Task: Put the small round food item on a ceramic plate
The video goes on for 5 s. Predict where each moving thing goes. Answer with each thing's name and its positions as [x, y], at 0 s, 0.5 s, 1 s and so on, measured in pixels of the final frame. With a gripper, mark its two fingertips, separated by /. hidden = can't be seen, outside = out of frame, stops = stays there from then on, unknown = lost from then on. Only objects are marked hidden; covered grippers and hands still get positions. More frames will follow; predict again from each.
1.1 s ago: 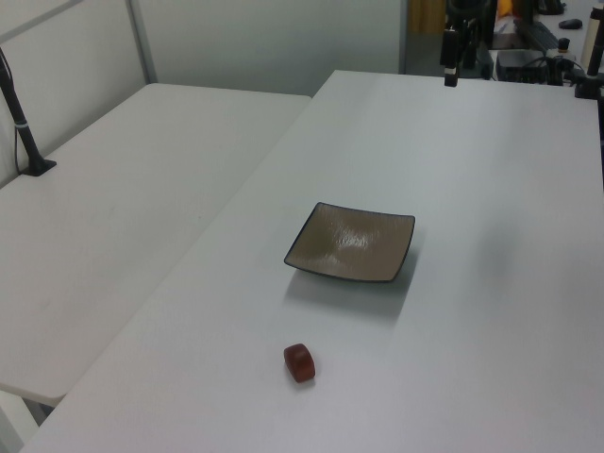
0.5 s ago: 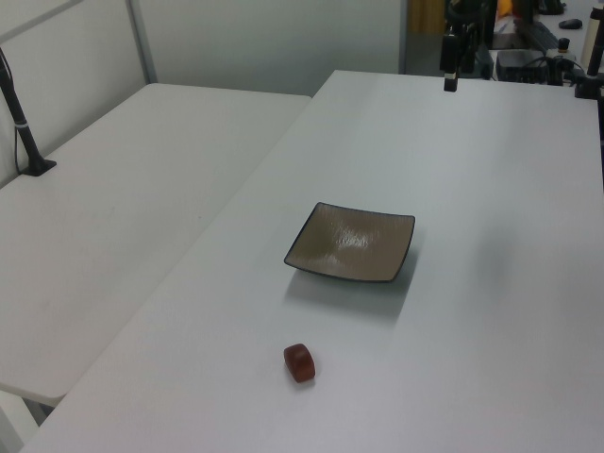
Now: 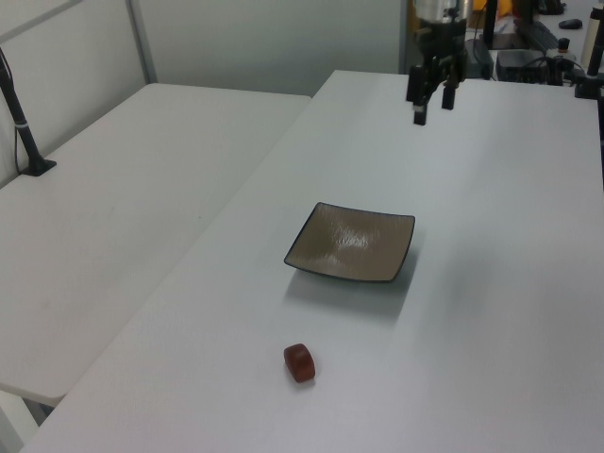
small reddish-brown food item: [299, 363] [299, 363] [299, 363] [299, 363] [299, 363] [306, 360] [300, 345] [322, 295] [342, 239] [363, 219] [352, 244]
gripper: [447, 113]/[421, 128] [400, 180]/[360, 188] [362, 264]/[317, 273] [339, 320]/[293, 329] [328, 354]/[282, 366] [309, 367]/[289, 373] [298, 355]/[283, 359] [320, 299]/[308, 306] [338, 237]/[328, 245] [363, 218]/[352, 231] [368, 210]/[346, 237]

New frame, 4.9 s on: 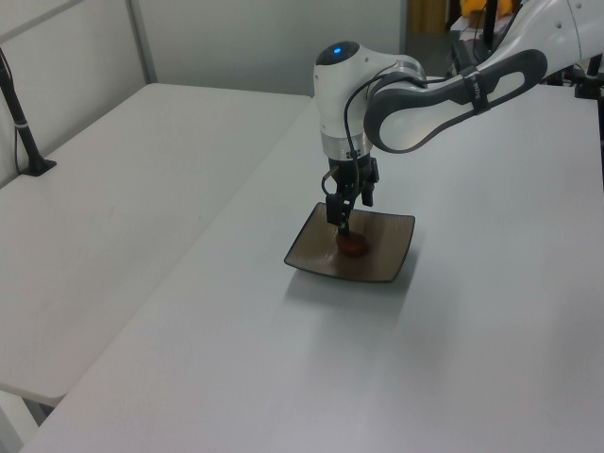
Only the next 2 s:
gripper: [368, 210]/[346, 237] [381, 185]/[360, 212] [434, 126]/[419, 152] [470, 98]/[455, 118] [473, 97]/[460, 117]

